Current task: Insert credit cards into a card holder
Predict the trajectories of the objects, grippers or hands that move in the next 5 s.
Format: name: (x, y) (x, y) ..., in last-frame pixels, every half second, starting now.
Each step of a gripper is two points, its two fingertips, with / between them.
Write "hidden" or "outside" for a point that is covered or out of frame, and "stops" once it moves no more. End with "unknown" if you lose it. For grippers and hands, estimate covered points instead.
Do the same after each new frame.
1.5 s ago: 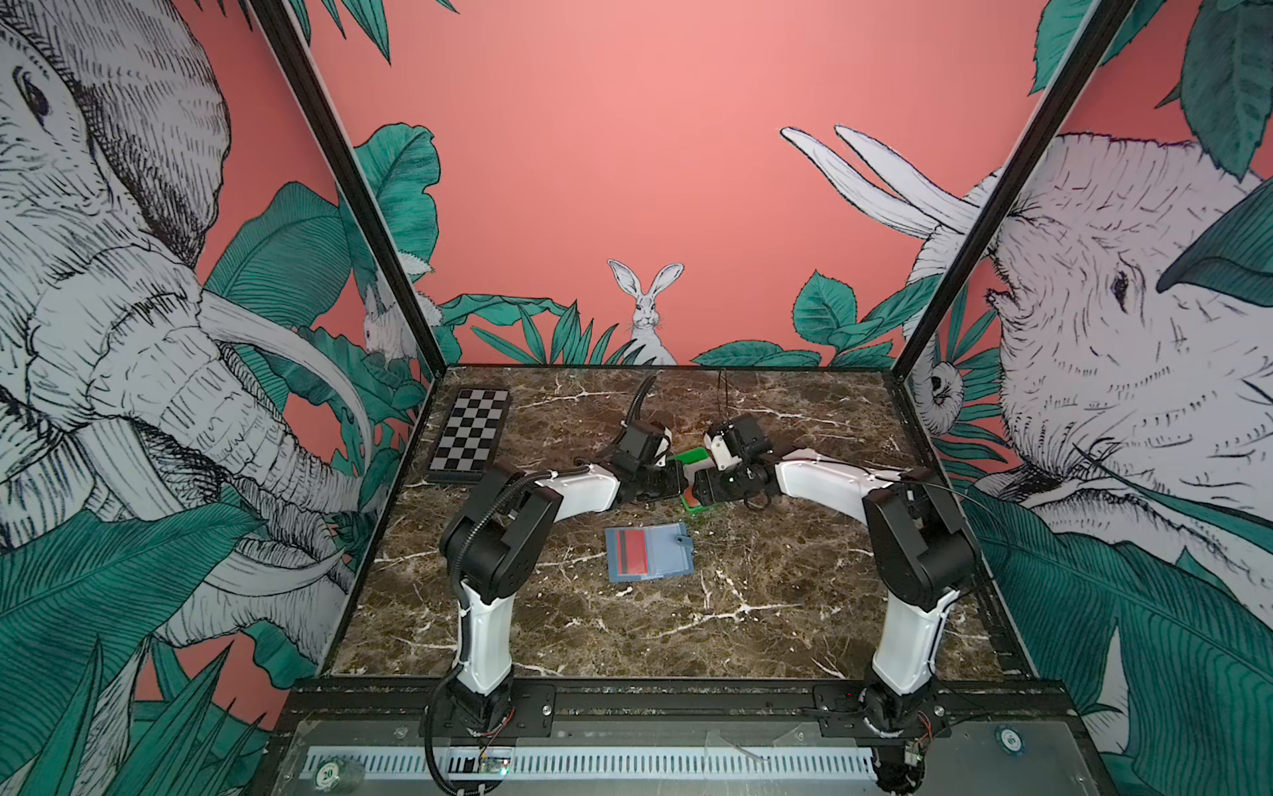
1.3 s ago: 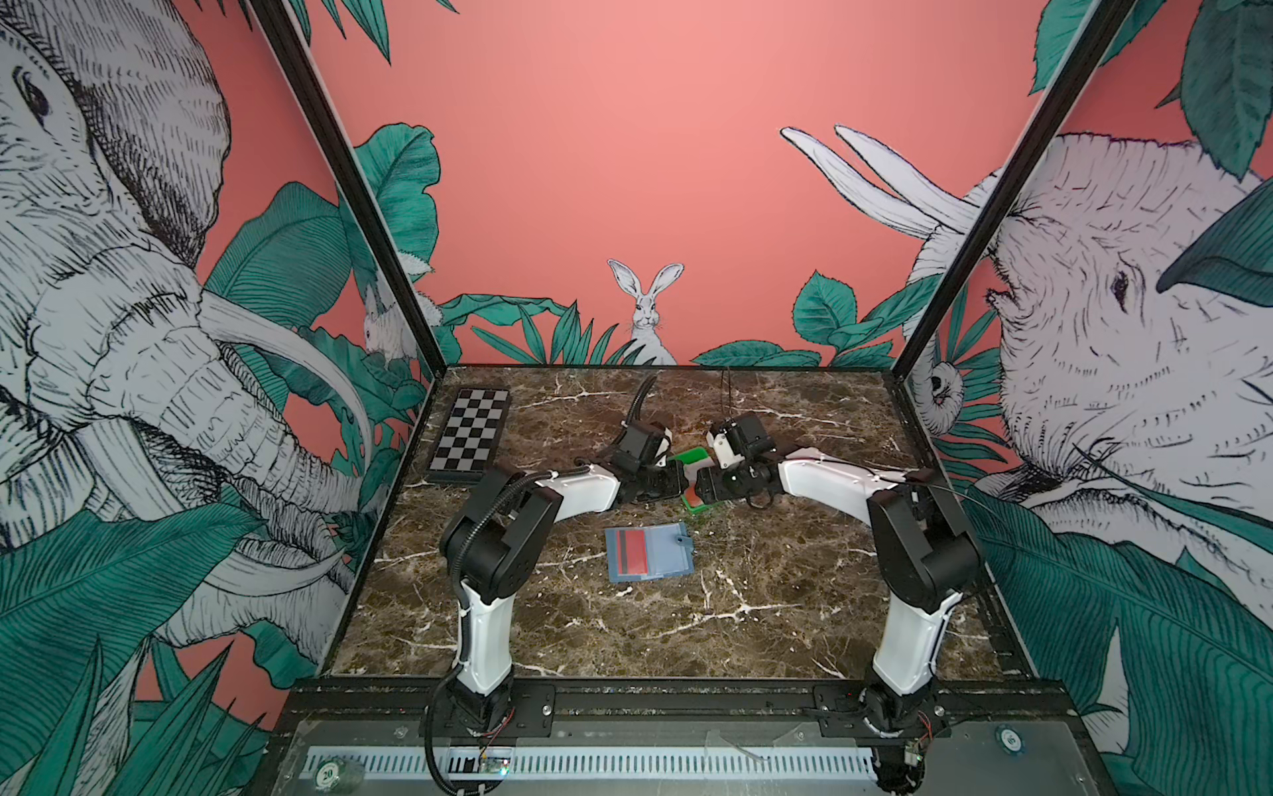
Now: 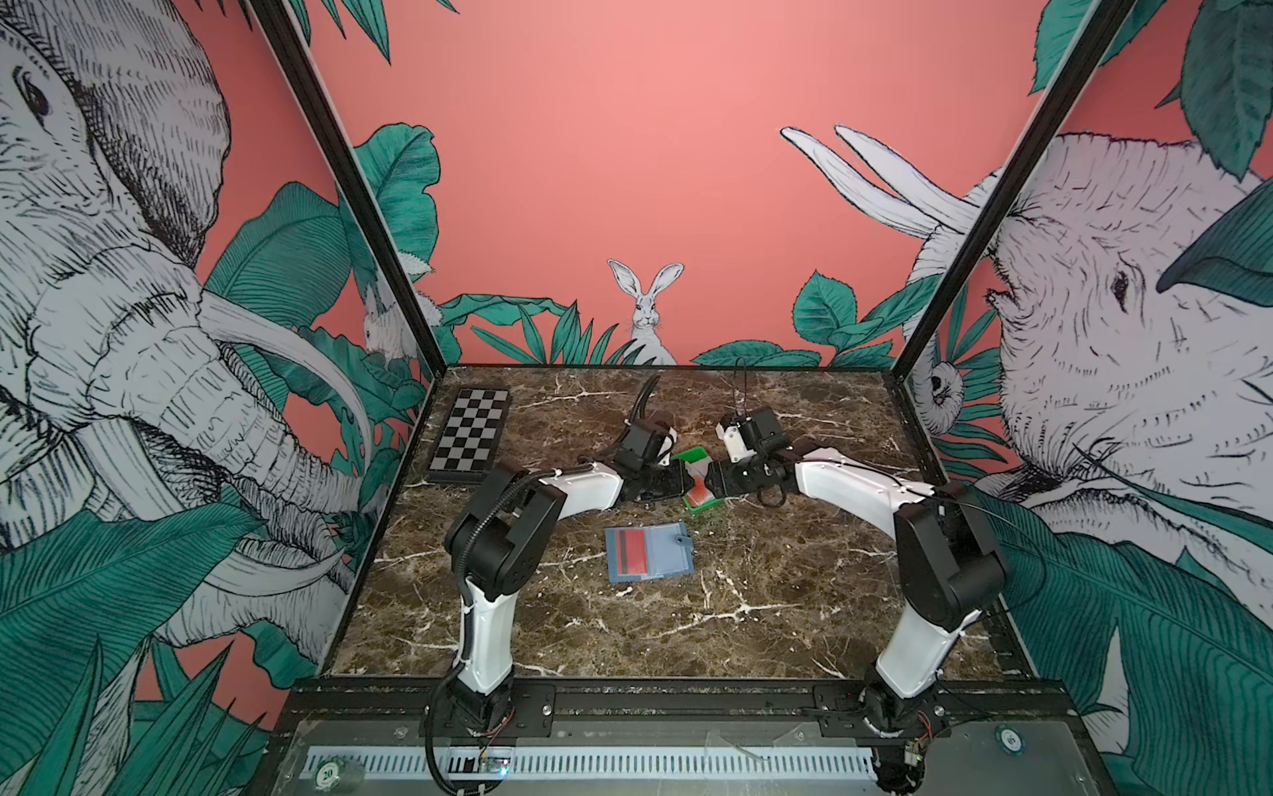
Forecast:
red and white credit card: (700, 480) (700, 480) (700, 480) (700, 480) (702, 481) (707, 482) (702, 475) (698, 476) (695, 479) (693, 484) (678, 495)
robot's right gripper: (705, 478)/(731, 474) (704, 477)/(712, 476) (703, 481)/(704, 481) (707, 478)/(707, 478) (722, 483)/(722, 483) (724, 490)/(724, 490) (716, 482)/(716, 482) (712, 486)/(714, 487) (713, 496)/(725, 501) (723, 504)/(741, 511) (718, 514)/(736, 518)

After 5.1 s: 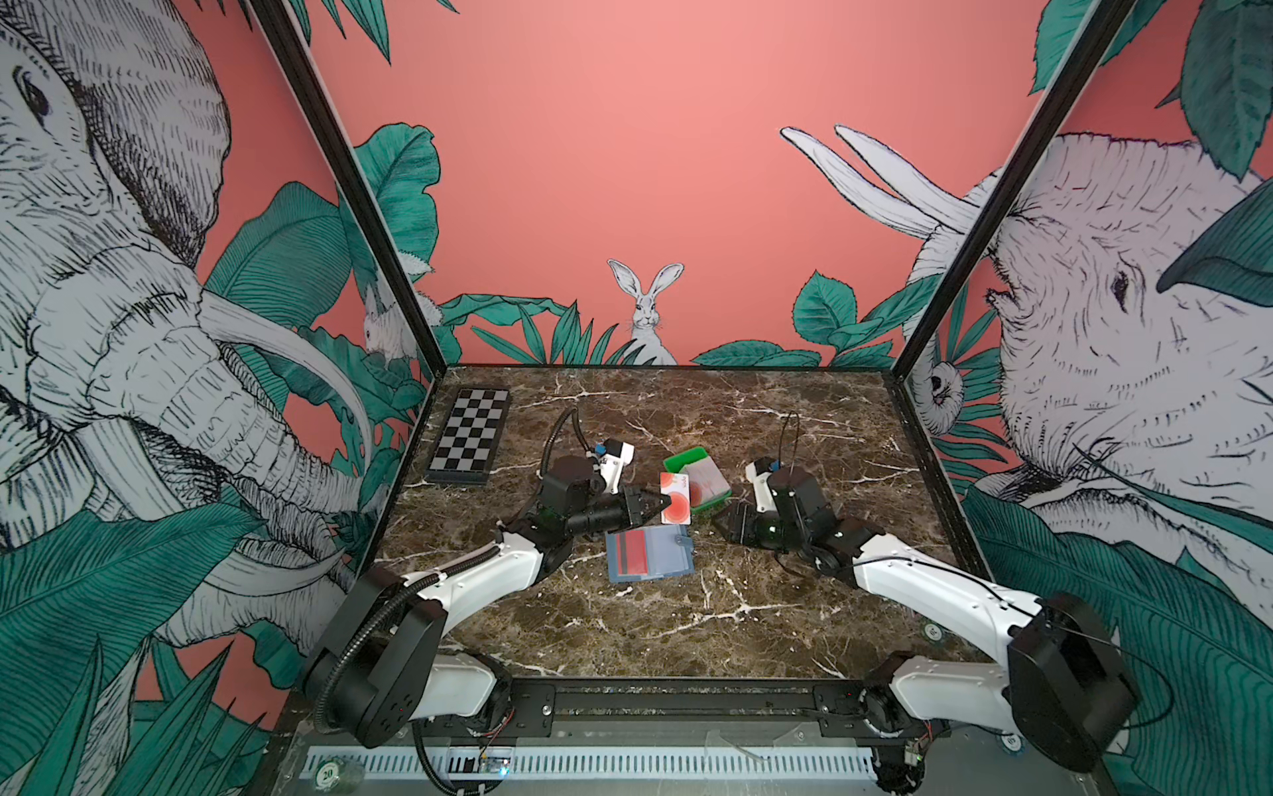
red and white credit card: (674, 497) (648, 525) (644, 534) (639, 542) stops
robot's left gripper: (669, 500)/(669, 500) (644, 527)/(644, 527) (633, 545)/(633, 545) stops
robot's right gripper: (712, 518)/(731, 521) (693, 539)/(714, 539) (684, 555)/(701, 554) (680, 554)/(689, 554) (682, 556)/(685, 556) stops

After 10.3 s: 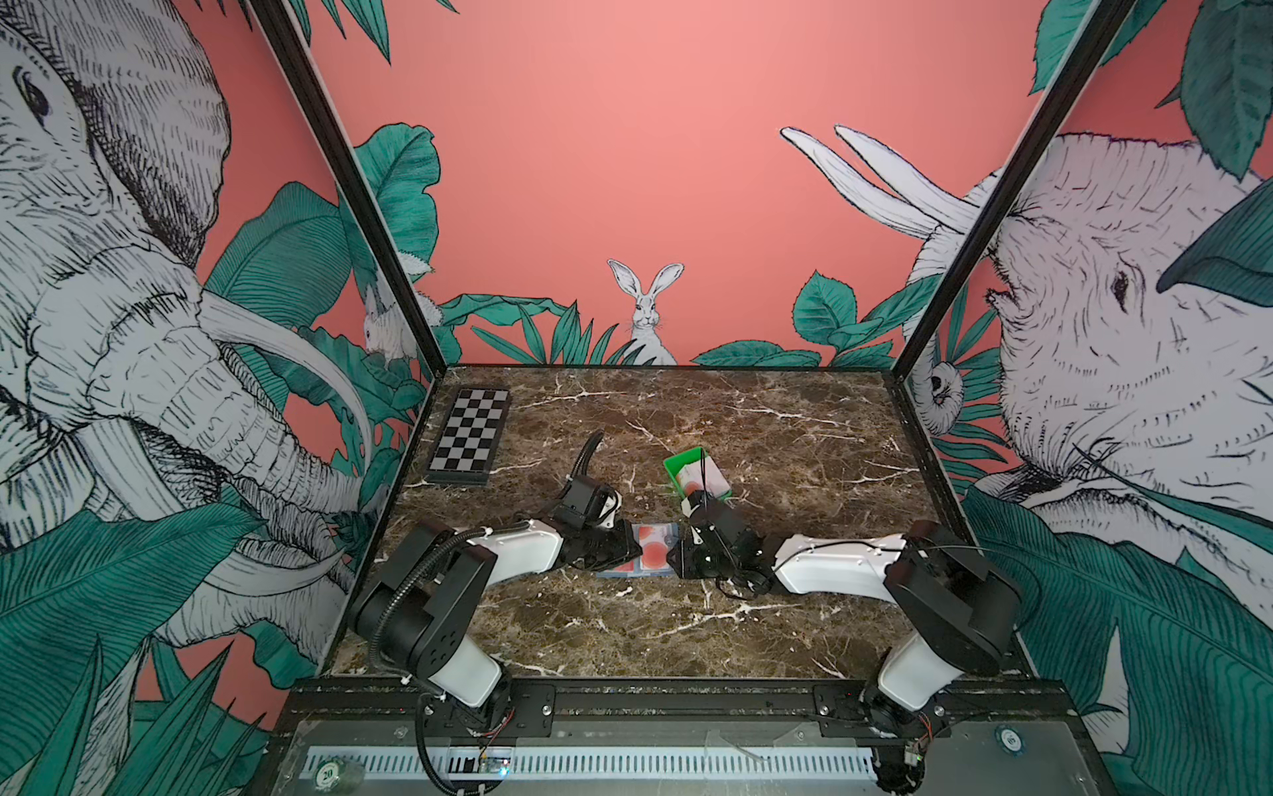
robot's left gripper: (639, 553)/(641, 552) (641, 554)/(641, 553) (641, 553)/(641, 553) (642, 552)/(642, 552) (643, 552)/(643, 552) (643, 552)/(643, 552) (647, 551)/(647, 551) (656, 549)/(656, 549) (642, 534)/(643, 534) (625, 526)/(628, 524) (614, 544)/(622, 541)
robot's right gripper: (665, 555)/(674, 555) (660, 553)/(670, 553) (658, 555)/(665, 555) (660, 555)/(667, 555) (660, 551)/(667, 551) (659, 554)/(666, 554) (654, 550)/(661, 551) (653, 548)/(662, 549) (652, 549)/(663, 549) (627, 546)/(639, 544) (649, 540)/(663, 537)

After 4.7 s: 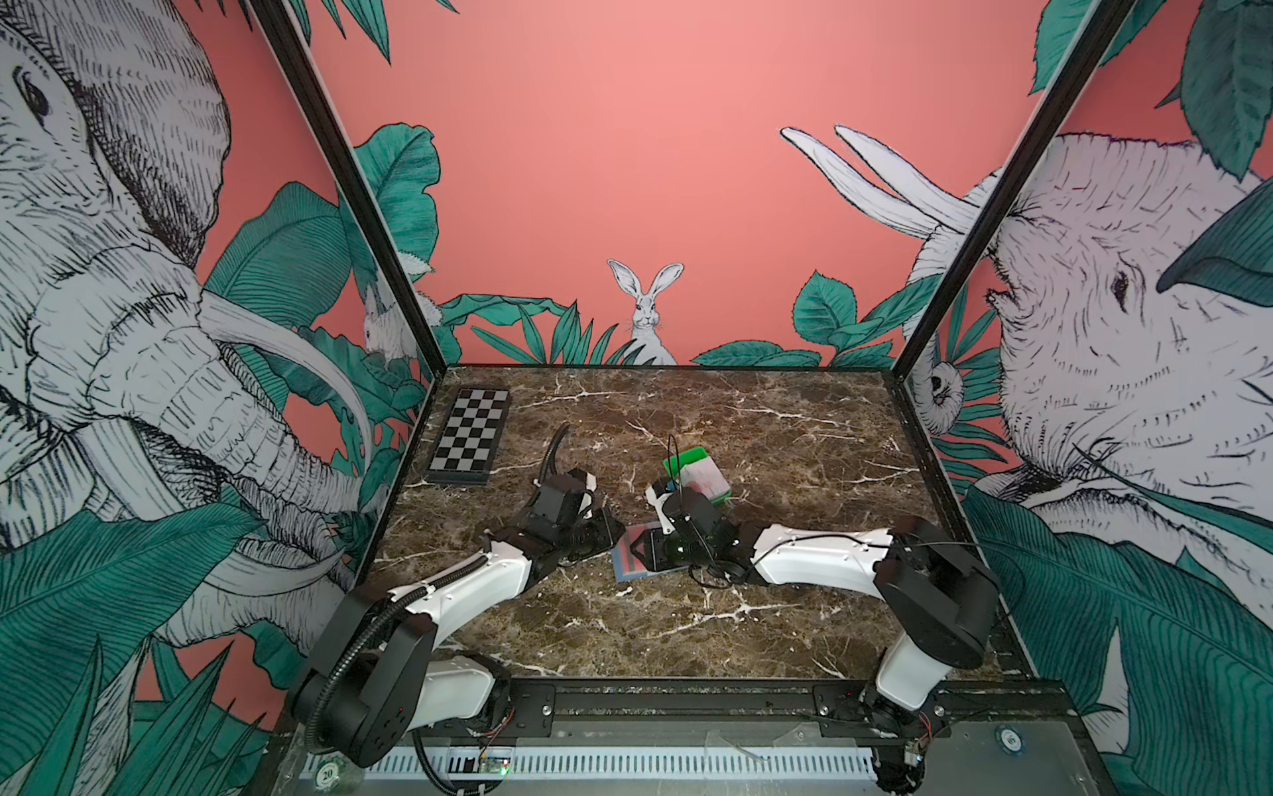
robot's left gripper: (621, 530)/(624, 529) (610, 550)/(620, 547) (620, 546)/(631, 542) (624, 538)/(634, 534) (628, 515)/(639, 512) (645, 501)/(655, 498) (661, 484)/(668, 482) (670, 474)/(675, 473) (676, 476)/(679, 475) stops
robot's right gripper: (629, 548)/(641, 546) (676, 515)/(692, 514) (704, 512)/(730, 512) (709, 496)/(735, 496) (702, 476)/(731, 477) (696, 478)/(720, 481) (690, 488)/(711, 492) (688, 470)/(717, 475) (684, 473)/(713, 477) stops

